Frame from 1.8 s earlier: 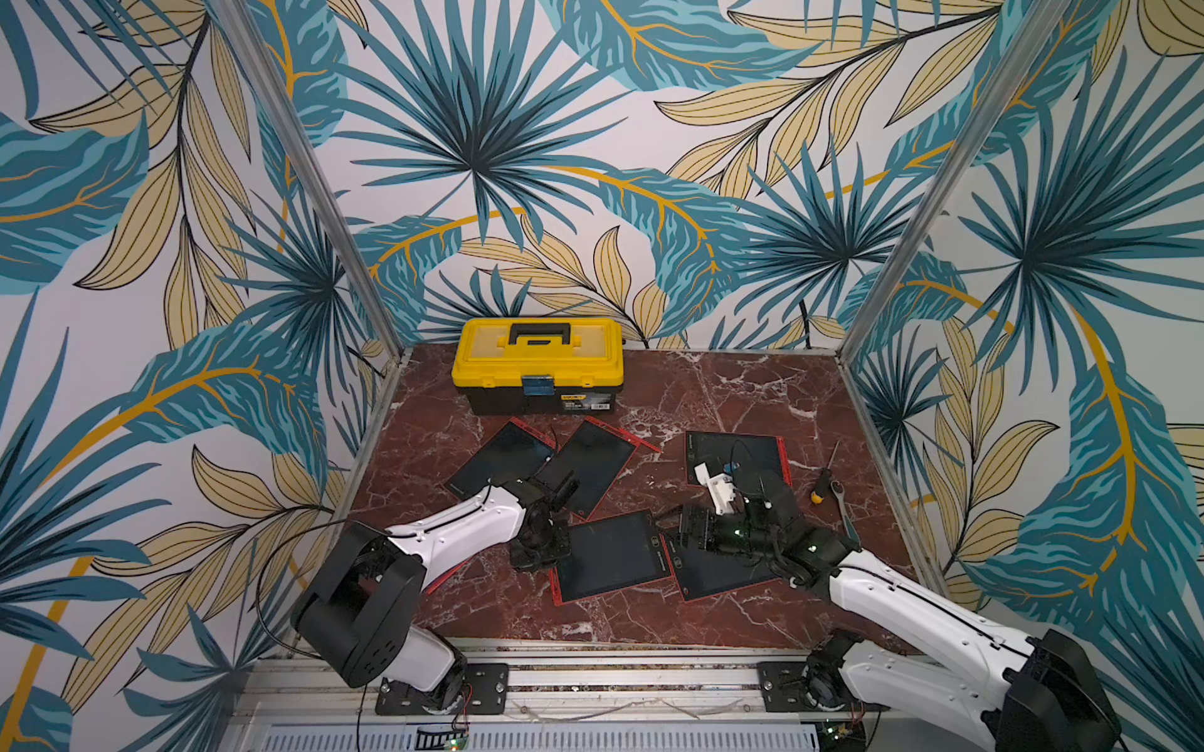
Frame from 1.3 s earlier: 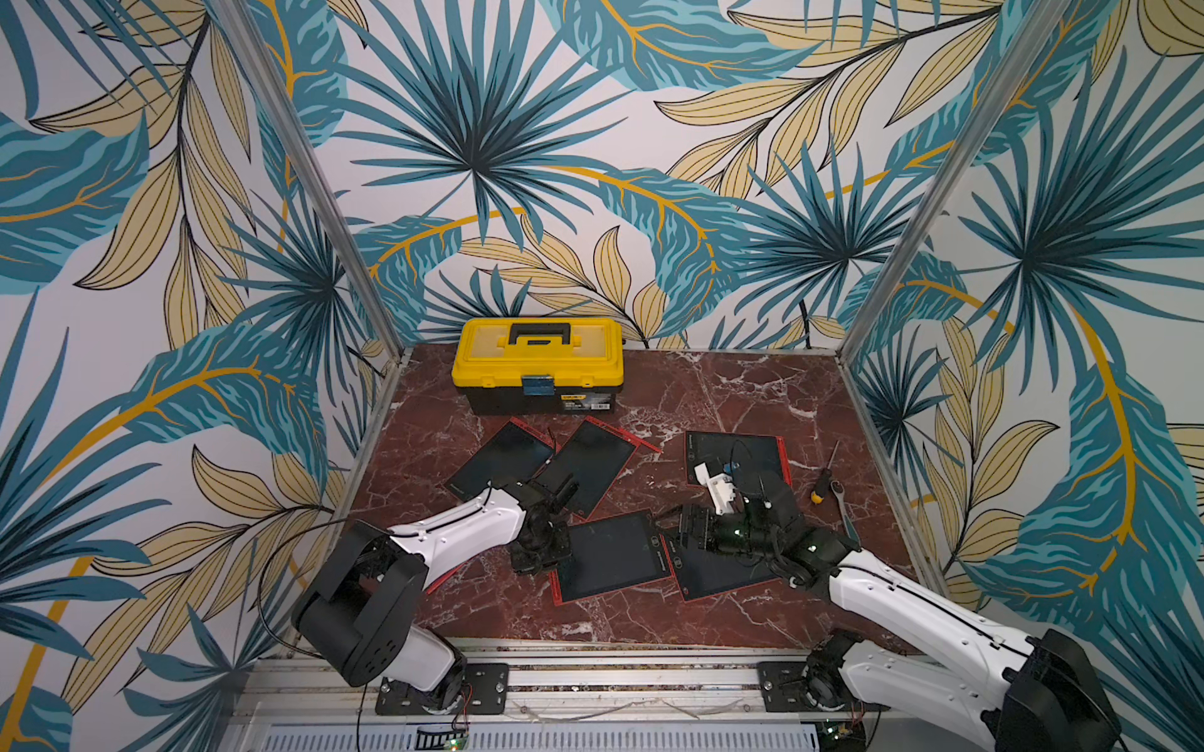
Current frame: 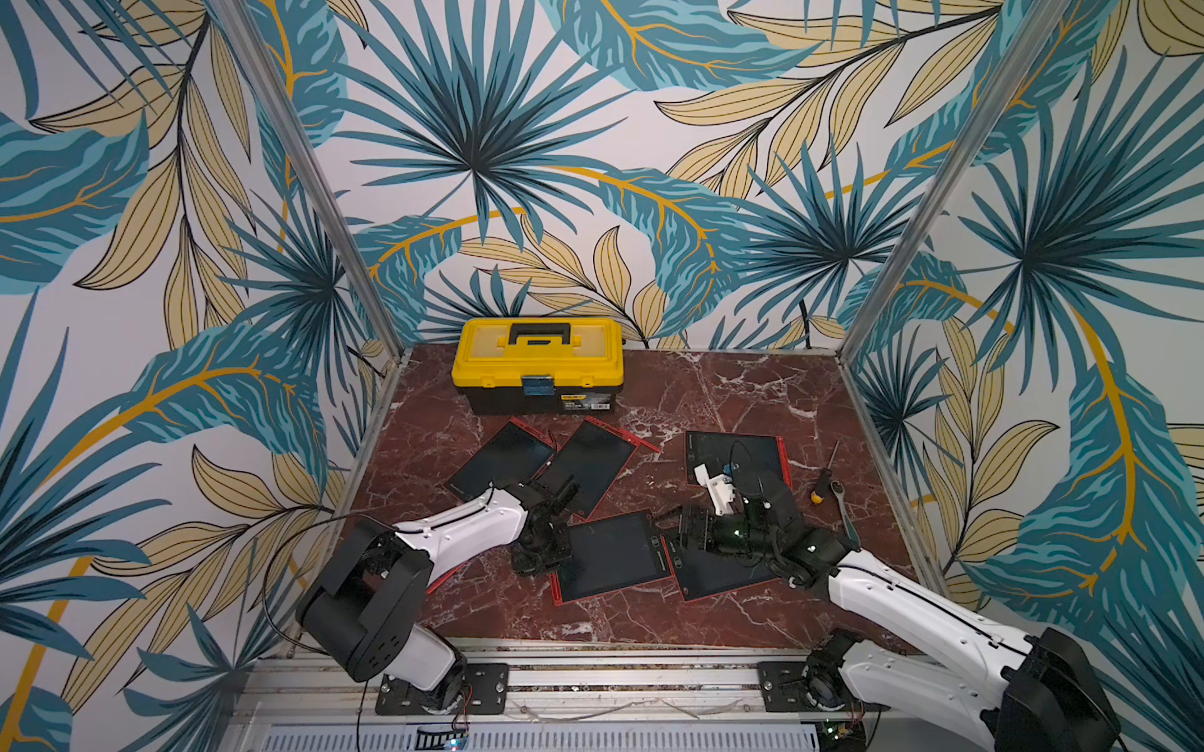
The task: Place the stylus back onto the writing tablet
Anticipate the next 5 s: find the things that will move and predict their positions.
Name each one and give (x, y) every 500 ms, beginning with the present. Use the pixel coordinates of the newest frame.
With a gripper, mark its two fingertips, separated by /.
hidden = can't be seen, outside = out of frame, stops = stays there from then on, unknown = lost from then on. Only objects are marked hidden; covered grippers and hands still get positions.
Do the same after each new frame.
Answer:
left gripper: (549, 560)/(551, 570) (548, 559)/(551, 568) (547, 558)/(551, 568) (549, 556)/(551, 566) (549, 556)/(551, 566) (549, 556)/(551, 566) (533, 522)/(531, 535) (511, 476)/(504, 494) (508, 455)/(499, 476) (517, 451)/(509, 473) (527, 448)/(519, 471)
right gripper: (655, 521)/(666, 538) (655, 521)/(666, 538) (655, 521)/(666, 538) (655, 521)/(666, 538) (655, 521)/(666, 538) (655, 521)/(666, 538) (653, 514)/(665, 532) (652, 504)/(664, 524) (648, 485)/(660, 505) (644, 459)/(653, 478) (640, 434)/(647, 451)

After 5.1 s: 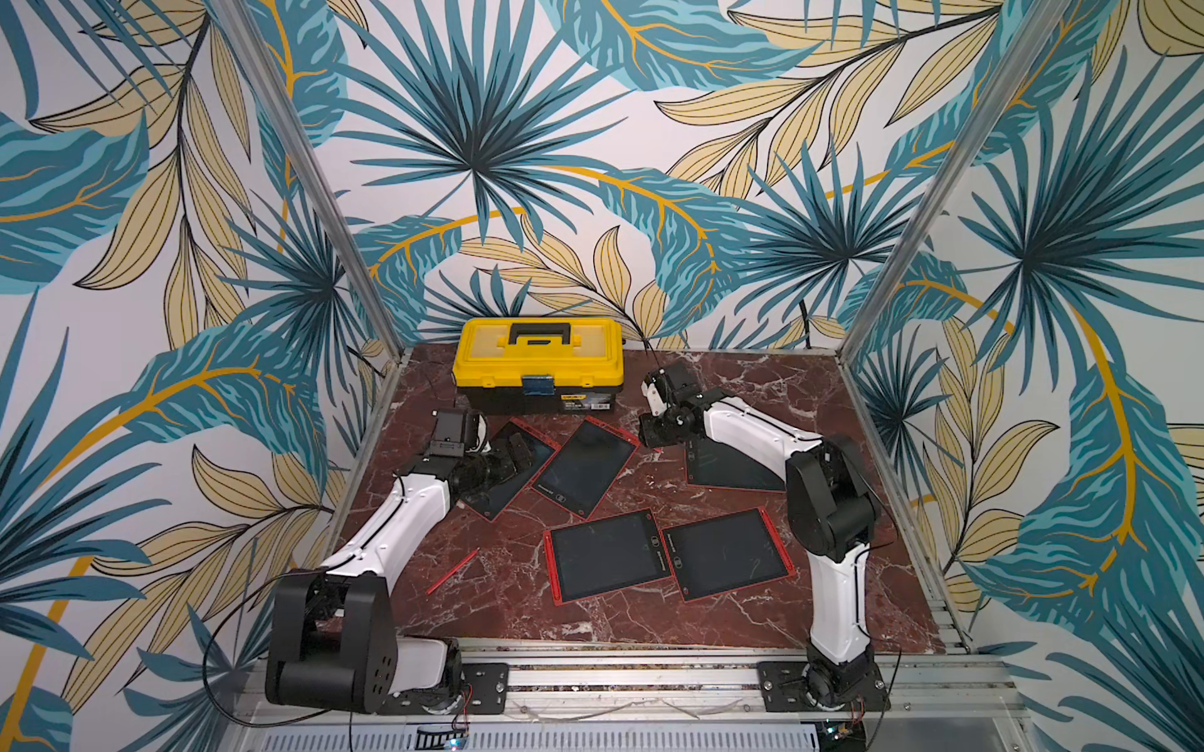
red stylus: (636, 438) (636, 438) (636, 438) (636, 438) (638, 440) (653, 447) (658, 453) stops
red-framed writing tablet: (585, 466) (585, 466) (585, 466) (585, 466) (591, 470) (613, 479) stops
left gripper: (529, 447)/(521, 470) (539, 464)/(536, 483) (549, 481)/(551, 496) (551, 491)/(559, 504) (557, 489)/(563, 502) (574, 472)/(574, 489) (585, 447)/(583, 470) (598, 459)/(591, 483) (615, 455)/(607, 482) stops
right gripper: (640, 429)/(645, 446) (635, 428)/(641, 445) (631, 427)/(637, 444) (628, 427)/(634, 444) (634, 436)/(641, 455) (660, 468)/(666, 487) (664, 478)/(672, 494) (662, 440)/(670, 457) (649, 431)/(655, 446) stops

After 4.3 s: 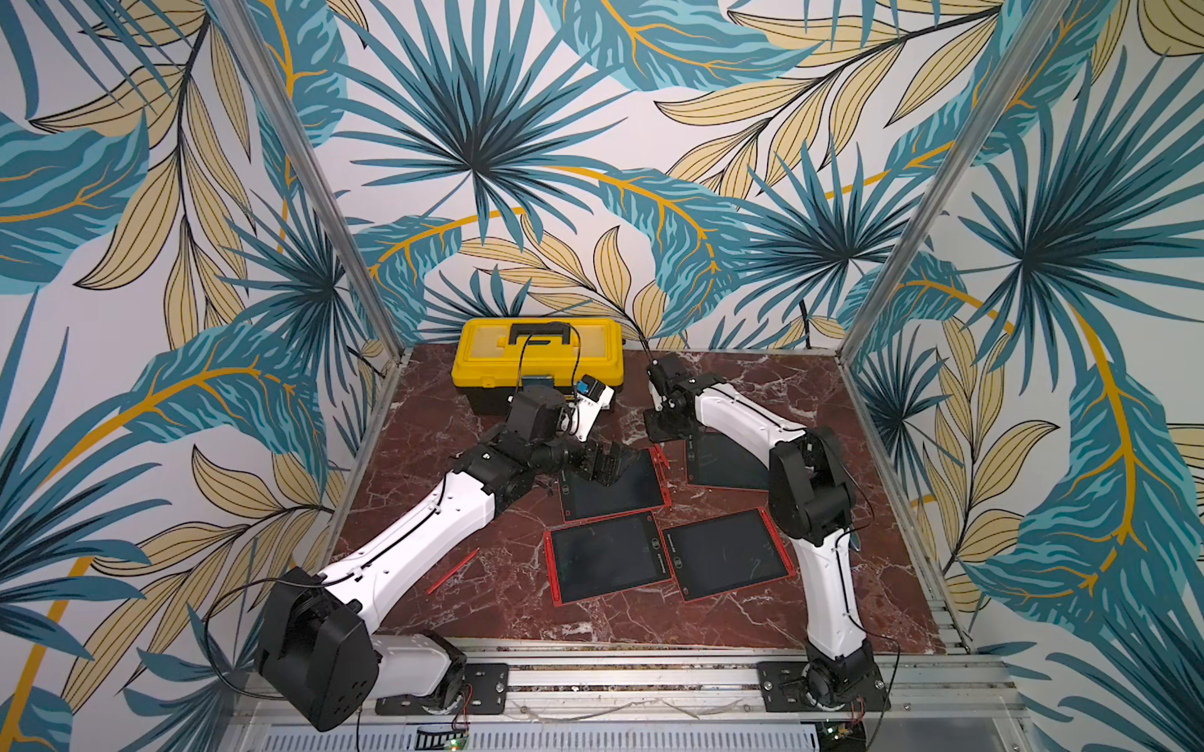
right gripper: (647, 427)/(653, 442) (645, 430)/(652, 444) (643, 432)/(651, 446) (645, 433)/(652, 446) (647, 434)/(653, 447) (647, 435)/(653, 448) (650, 439)/(658, 454) (656, 446)/(663, 461) (657, 449)/(664, 464) stops

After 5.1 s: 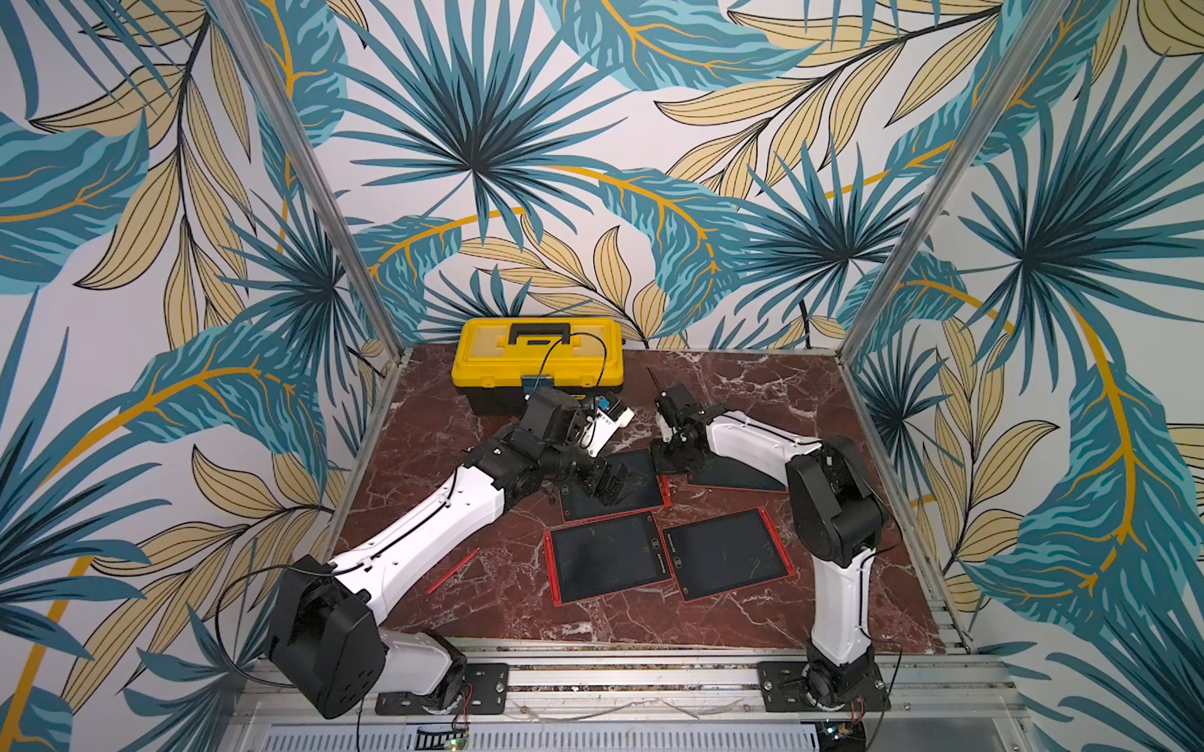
left gripper: (626, 472)/(613, 500) (626, 472)/(613, 500) (626, 472)/(613, 500) (626, 472)/(613, 500) (626, 472)/(613, 500) (626, 472)/(613, 500) (626, 469)/(614, 499) (620, 470)/(611, 500) (592, 486)/(590, 516) (577, 497)/(577, 526) (568, 504)/(568, 522)
right gripper: (655, 457)/(662, 474) (653, 458)/(660, 475) (653, 457)/(660, 474) (650, 460)/(657, 477) (648, 462)/(655, 479) (645, 462)/(653, 479) (644, 461)/(652, 478) (647, 458)/(654, 477) (665, 461)/(672, 484) (682, 475)/(691, 499) (689, 485)/(699, 509)

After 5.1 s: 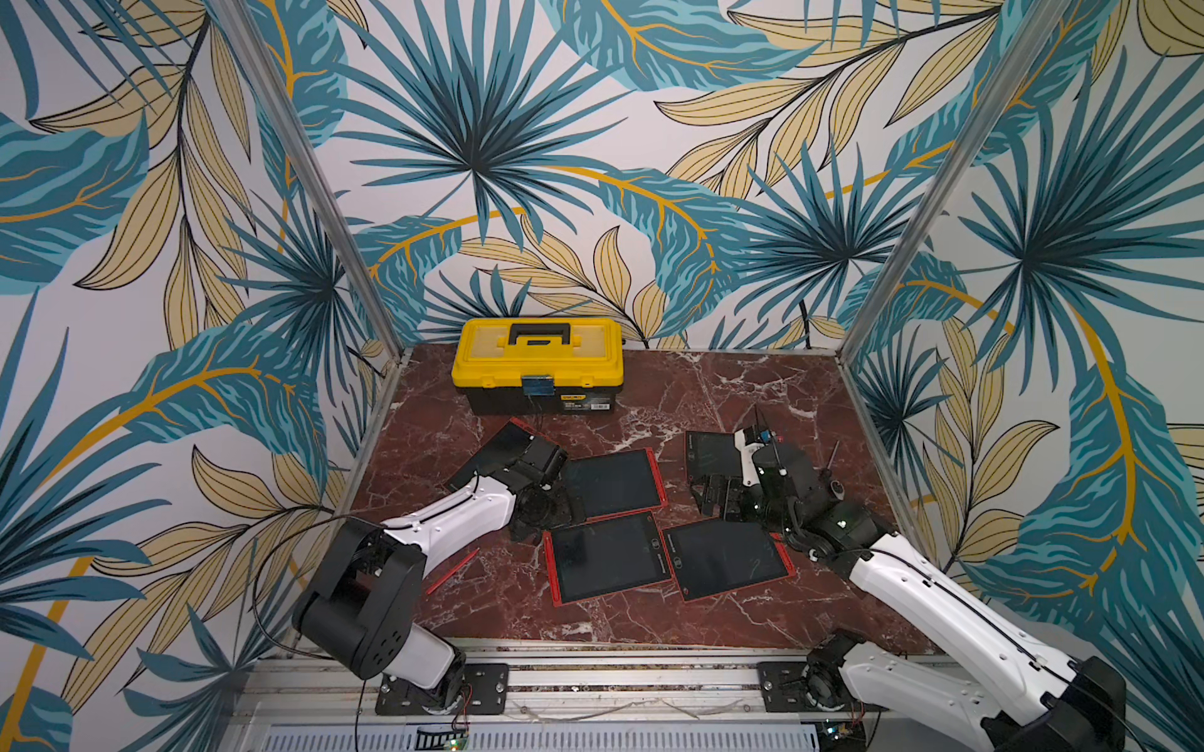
red stylus: (657, 476) (661, 472) (673, 467) (698, 458) (715, 453) stops
red-framed writing tablet: (613, 483) (618, 481) (629, 476) (652, 465) (670, 459) stops
red-framed writing tablet: (737, 461) (737, 461) (741, 460) (755, 457) (771, 453) stops
left gripper: (566, 506)/(566, 521) (572, 501)/(571, 515) (586, 493)/(584, 506) (614, 479)/(612, 490) (632, 465)/(629, 479) (605, 475)/(605, 498) (573, 512)/(575, 539) (579, 531)/(581, 557) (594, 535)/(597, 559) stops
right gripper: (690, 487)/(700, 511) (692, 489)/(700, 514) (692, 491)/(700, 516) (694, 493)/(703, 518) (696, 495)/(704, 520) (686, 500)/(695, 523) (684, 503)/(694, 526) (699, 512)/(708, 535) (709, 522)/(718, 545) stops

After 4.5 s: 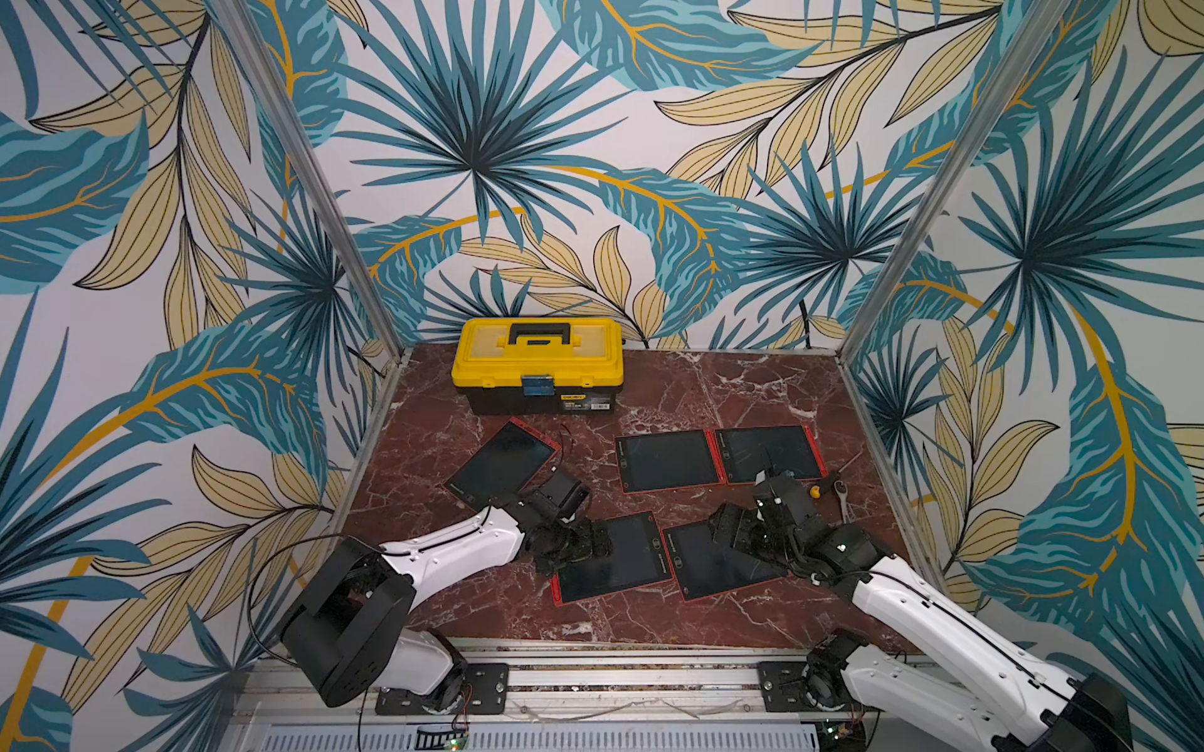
red-framed writing tablet: (608, 555) (608, 555) (608, 555) (613, 554) (622, 552) (636, 551) (653, 547) stops
red-framed writing tablet: (728, 553) (728, 553) (728, 553) (733, 552) (741, 552) (754, 551) (771, 549) stops
left gripper: (604, 532)/(608, 555) (598, 532)/(601, 555) (593, 532)/(595, 555) (592, 535)/(594, 556) (593, 539)/(595, 558) (598, 543)/(600, 560) (616, 538)/(618, 556) (582, 500)/(581, 522) (523, 444)/(517, 464) (515, 415)/(521, 436) (514, 406)/(521, 423)
right gripper: (707, 521)/(717, 543) (701, 522)/(712, 544) (695, 522)/(707, 545) (693, 521)/(706, 543) (695, 519)/(707, 540) (698, 517)/(709, 538) (697, 513)/(709, 535) (680, 510)/(694, 532) stops

